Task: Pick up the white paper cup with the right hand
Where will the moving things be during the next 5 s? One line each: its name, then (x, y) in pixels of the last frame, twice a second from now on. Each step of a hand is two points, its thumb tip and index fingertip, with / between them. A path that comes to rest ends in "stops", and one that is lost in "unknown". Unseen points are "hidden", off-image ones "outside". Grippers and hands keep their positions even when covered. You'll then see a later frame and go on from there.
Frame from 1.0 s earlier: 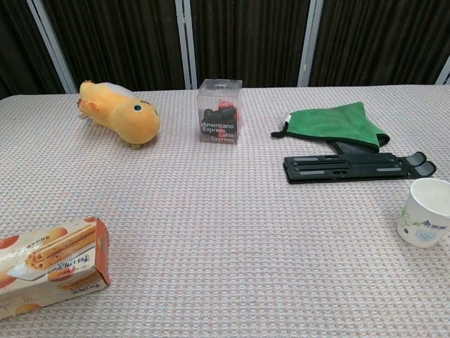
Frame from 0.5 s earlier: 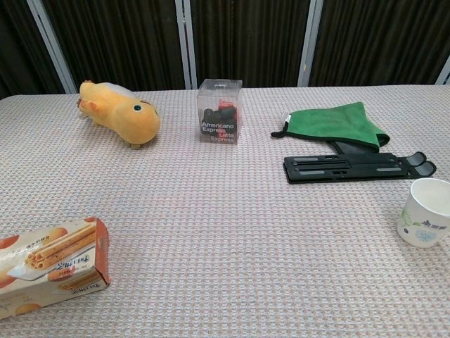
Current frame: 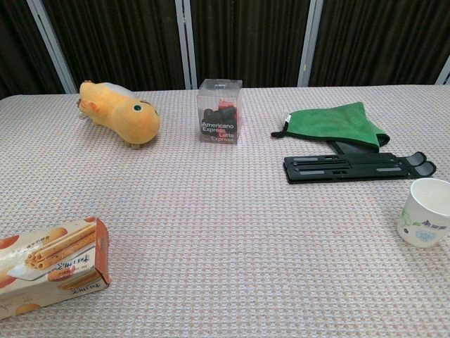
white paper cup: (427, 212) (427, 212) (427, 212) (427, 212) (427, 212) (423, 205) (406, 184) (399, 185) (404, 208) (408, 206) (423, 194)
right robot hand: outside (449, 197)/(437, 132) (449, 209)/(419, 147) (449, 229)/(404, 175) (449, 230)/(399, 178) (428, 215)/(420, 186) (406, 192)/(402, 163) (399, 192)/(395, 163) (406, 215)/(399, 187) (414, 215)/(398, 177) (436, 209)/(400, 152)

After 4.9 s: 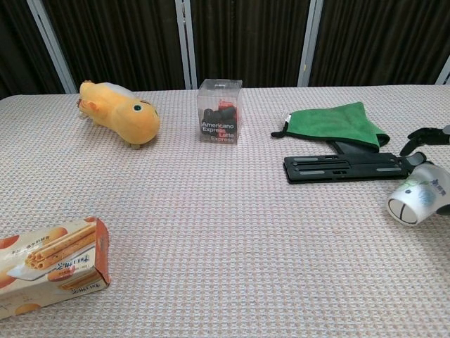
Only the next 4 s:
white paper cup: (423, 194) (423, 194) (423, 194) (425, 195) (413, 185) (387, 180) (394, 194) (404, 200) (413, 207)
right robot hand: (435, 211)/(400, 155) (440, 202)/(400, 138) (437, 216)/(408, 175) (427, 219)/(407, 183) (409, 204)/(399, 173) (378, 183)/(383, 158) (385, 198)/(388, 171) (405, 207)/(412, 167) (433, 202)/(425, 141)

